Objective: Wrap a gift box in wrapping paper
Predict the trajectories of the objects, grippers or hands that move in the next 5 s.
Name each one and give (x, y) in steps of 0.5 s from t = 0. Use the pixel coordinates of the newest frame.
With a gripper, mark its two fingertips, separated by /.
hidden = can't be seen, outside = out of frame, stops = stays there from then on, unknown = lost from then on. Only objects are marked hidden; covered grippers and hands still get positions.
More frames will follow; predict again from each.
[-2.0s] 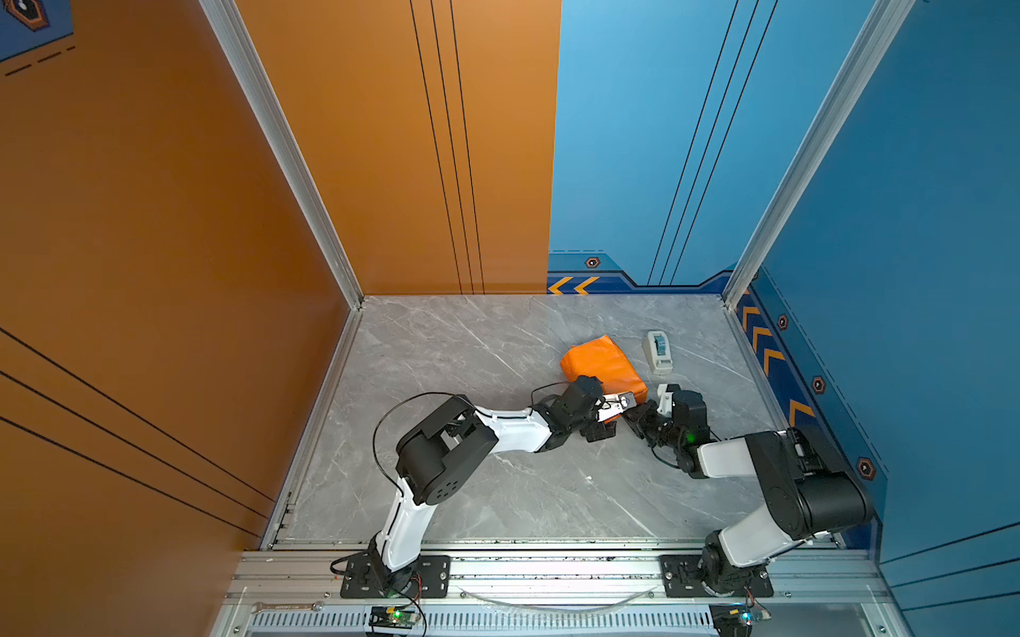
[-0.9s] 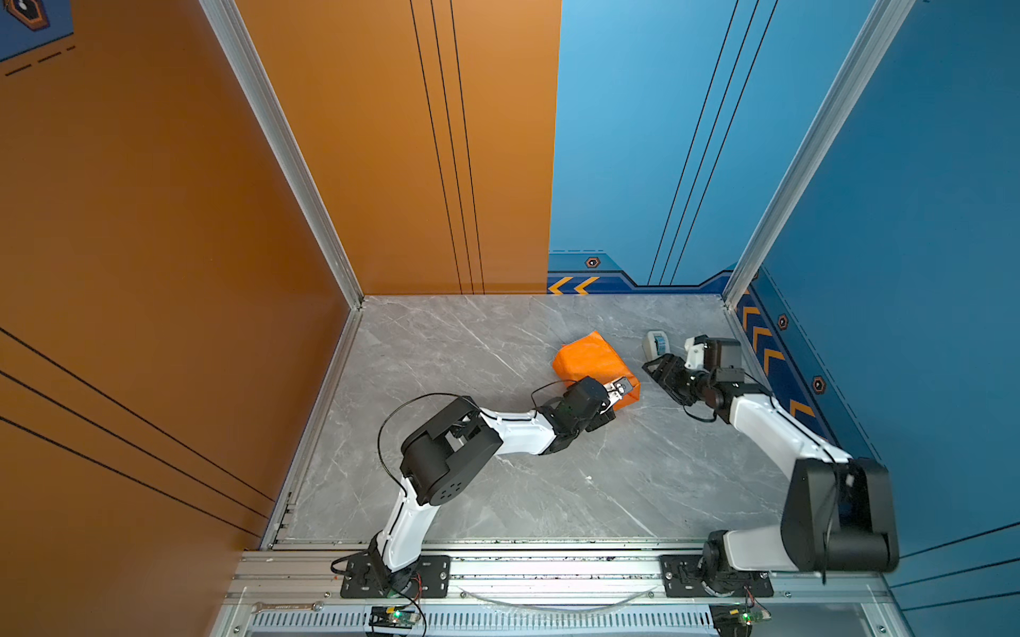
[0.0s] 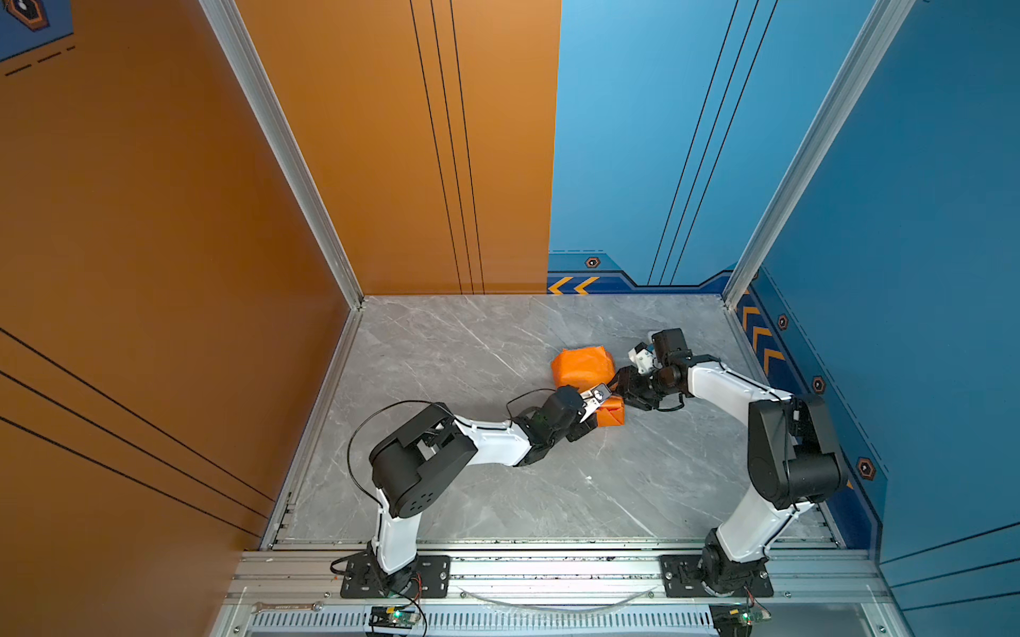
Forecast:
robot's right gripper: (605, 391)/(620, 400) (614, 391)/(633, 400) (595, 420)/(603, 423) (594, 406)/(600, 410) (596, 407)/(602, 411) (593, 414)/(600, 419) (588, 411)/(594, 414) (588, 412)/(593, 416) (588, 412)/(593, 416) (588, 411)/(593, 415) (594, 398)/(602, 404)

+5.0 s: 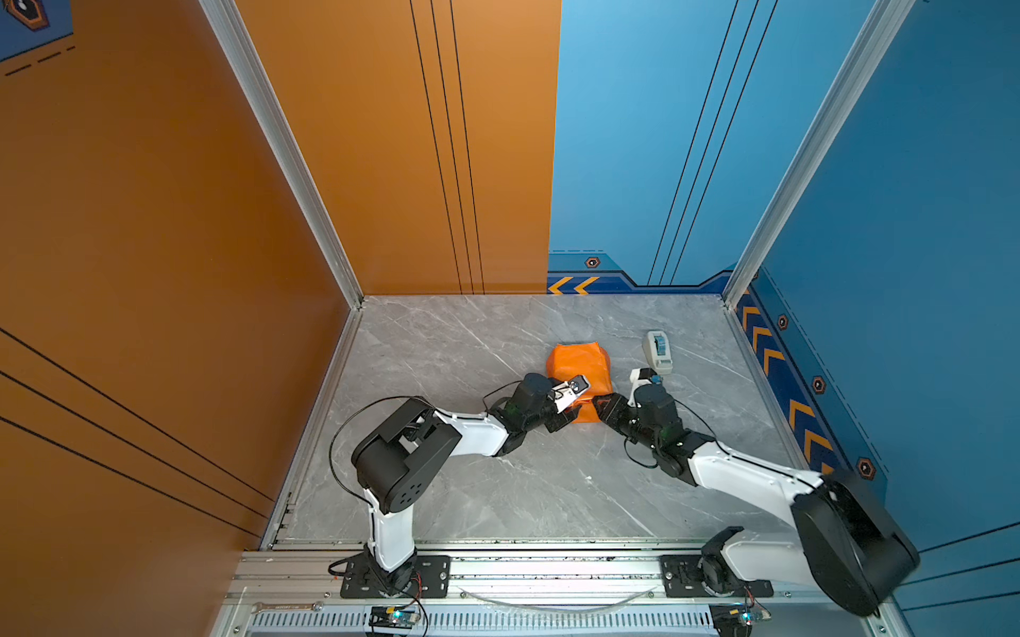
robot's right gripper: (594, 398)/(602, 404) (680, 360)/(690, 369) (674, 345)/(684, 353) (661, 345)/(670, 351) (656, 347)/(664, 353) stops

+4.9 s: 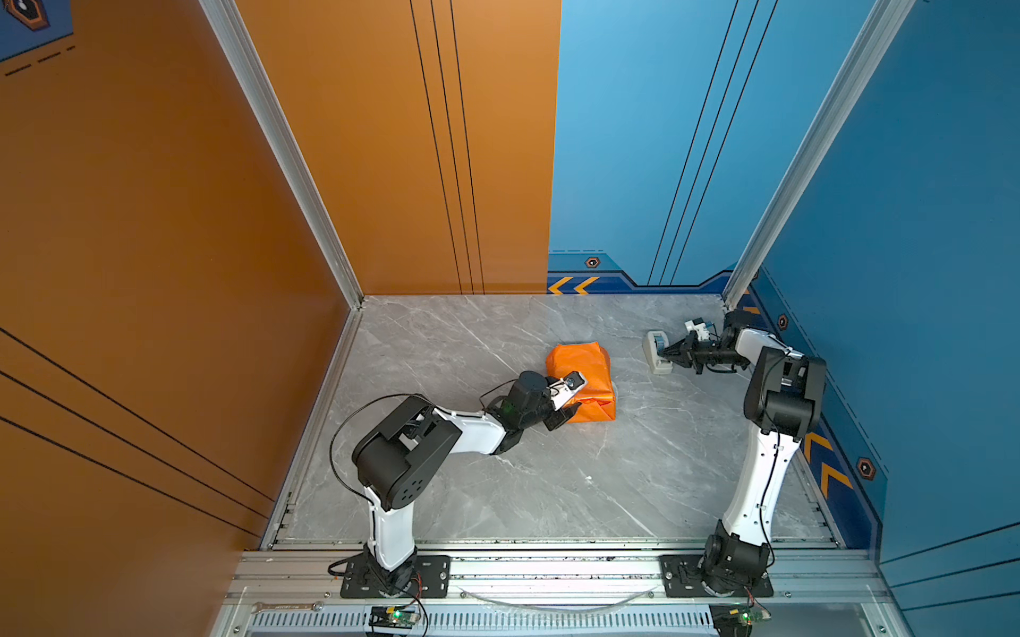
robot's right gripper: (660, 352)/(660, 352) (666, 345)/(666, 345) (673, 362)/(673, 362) (667, 380)/(667, 381) (672, 383)/(672, 383) (666, 386)/(667, 386) (601, 391)/(601, 391) (579, 402)/(579, 402) (583, 409)/(584, 409) (583, 404)/(583, 405) (591, 401)/(591, 401)

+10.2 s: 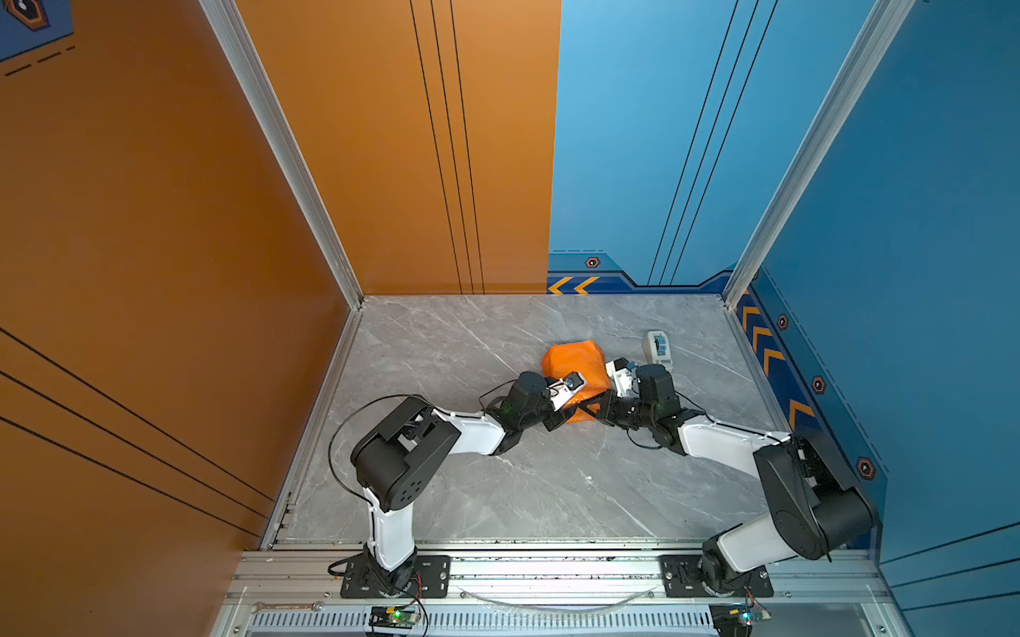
robot's right gripper: (580, 405)/(580, 405) (581, 402)/(585, 404) (581, 399)/(587, 403) (581, 395)/(592, 402) (589, 390)/(601, 398) (605, 415)/(606, 415) (588, 409)/(588, 409) (588, 399)/(589, 399) (600, 405)/(600, 405) (583, 411)/(584, 411) (584, 402)/(584, 403)

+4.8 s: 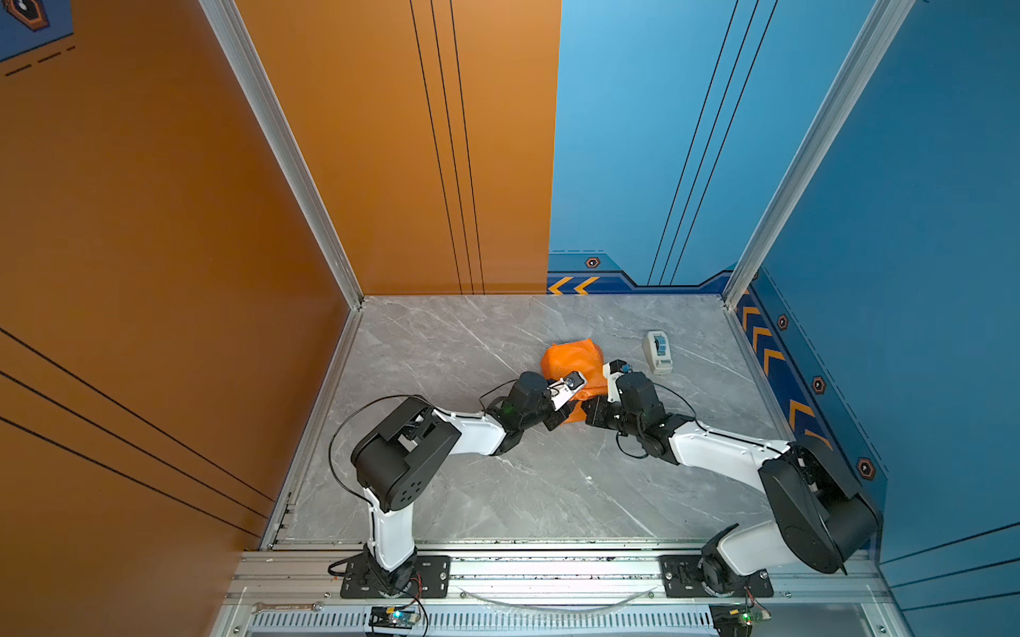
robot's left gripper: (567, 388)/(577, 402) (567, 388)/(577, 402) (567, 388)/(577, 402) (567, 387)/(576, 401) (567, 387)/(576, 401) (567, 387)/(576, 401) (567, 387)/(576, 401) (567, 387)/(576, 401) (561, 383)/(577, 407) (524, 363)/(550, 377) (510, 393)/(534, 390)
robot's right gripper: (583, 404)/(583, 404) (584, 404)/(584, 404) (586, 408)/(586, 408) (585, 400)/(586, 400) (585, 385)/(585, 385) (579, 382)/(579, 382) (584, 376)/(585, 376) (579, 389)/(579, 389) (587, 370)/(601, 373) (594, 379)/(614, 383) (594, 388)/(616, 393)

